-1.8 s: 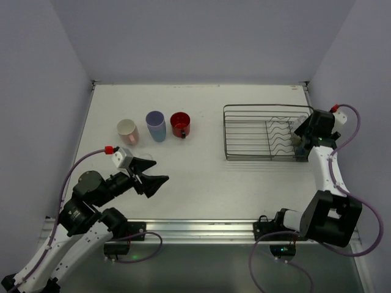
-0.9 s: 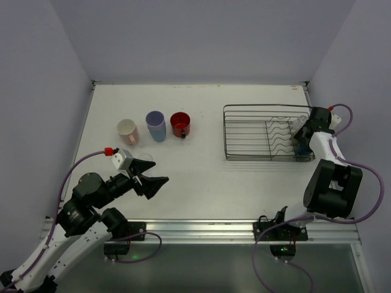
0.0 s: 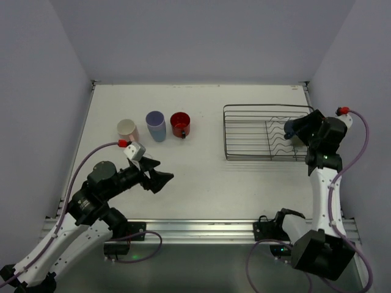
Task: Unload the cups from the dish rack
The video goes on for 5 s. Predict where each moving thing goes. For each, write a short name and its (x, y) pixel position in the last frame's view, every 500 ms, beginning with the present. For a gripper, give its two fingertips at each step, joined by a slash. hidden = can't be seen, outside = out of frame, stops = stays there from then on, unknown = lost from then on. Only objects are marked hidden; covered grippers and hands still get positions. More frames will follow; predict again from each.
dark blue mug: (292, 128) (241, 143) (224, 160) (214, 162) (191, 155) hidden hidden (172, 158) stops
robot's left gripper: (160, 162)/(173, 174) (191, 159)/(198, 165) (214, 163)/(218, 167) (218, 162)/(218, 163) (196, 154)/(197, 154) (179, 163)/(180, 163) (174, 158)/(177, 160) (165, 148)/(182, 152) (149, 141)/(167, 148) (145, 150)/(164, 158) (143, 149)/(162, 158)
robot's right gripper: (296, 121)/(306, 132) (245, 138)/(251, 142) (229, 156)/(231, 157) (221, 161)/(222, 161) (222, 156)/(228, 155) (224, 156)/(235, 155) (225, 157)/(236, 156) (240, 141)/(254, 142) (280, 127)/(286, 132) (300, 124)/(309, 135) (299, 127)/(311, 138)

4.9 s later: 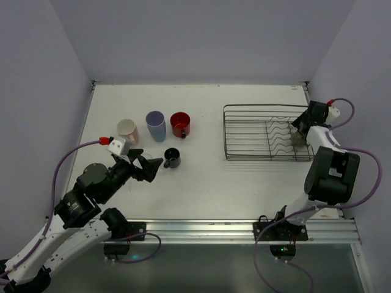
olive beige mug: (299, 138) (299, 139) (299, 134) (277, 130) (240, 145) (222, 153) (211, 153) (199, 151) hidden hidden (197, 155)
robot's left gripper: (143, 149)/(162, 158) (142, 149)/(161, 157) (145, 148)/(163, 157) (160, 149)/(175, 158) (199, 154)/(207, 160) (216, 151)/(221, 156) (217, 154)/(217, 155) (206, 152)/(207, 153) (207, 155)/(209, 155) (201, 155)/(206, 157) (198, 139)/(213, 145)
robot's right gripper: (300, 126)/(311, 138) (296, 133)/(307, 142) (301, 125)/(312, 135) (279, 120)/(288, 130) (233, 134)/(237, 139) (216, 146)/(218, 149) (209, 145)/(208, 148) (220, 140)/(224, 142) (242, 139)/(256, 138) (247, 138)/(264, 140) (265, 126)/(280, 134)

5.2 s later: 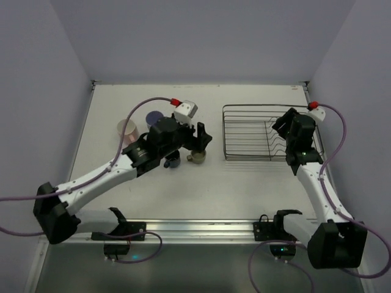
clear glass: hidden (299, 124) (299, 124) (299, 124) hidden (245, 125) (212, 154) (199, 152) (168, 146) (145, 157) (144, 158)
robot's left gripper: (196, 130)/(211, 137) (156, 148)/(170, 160) (150, 153)/(166, 165) (149, 153)/(165, 165) (152, 154)/(167, 165) (174, 155)/(187, 165) (200, 155)/(208, 162) (205, 157)/(206, 157) (168, 144)/(168, 144) (146, 153)/(147, 153) (149, 157)/(149, 157)
robot's right gripper: (279, 120)/(291, 127) (296, 114)/(307, 125) (298, 114)/(310, 124) (297, 119)/(306, 126) (303, 107)/(313, 115) (246, 125)/(253, 128) (216, 154)/(218, 154) (209, 157)/(208, 157) (216, 158)/(222, 154) (220, 164)/(231, 160) (220, 165)/(231, 161)

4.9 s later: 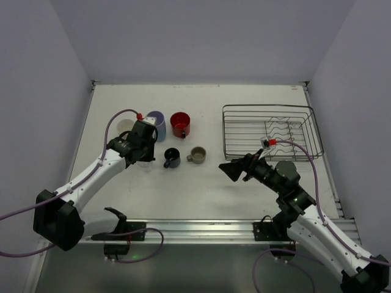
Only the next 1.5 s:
robot's left gripper: (149, 156)/(149, 156) (148, 160)/(150, 160) (142, 153)/(158, 155) (132, 119)/(156, 123)
robot's right gripper: (220, 165)/(231, 160) (220, 165)/(231, 161) (219, 166)/(231, 162) (246, 150)/(261, 145)

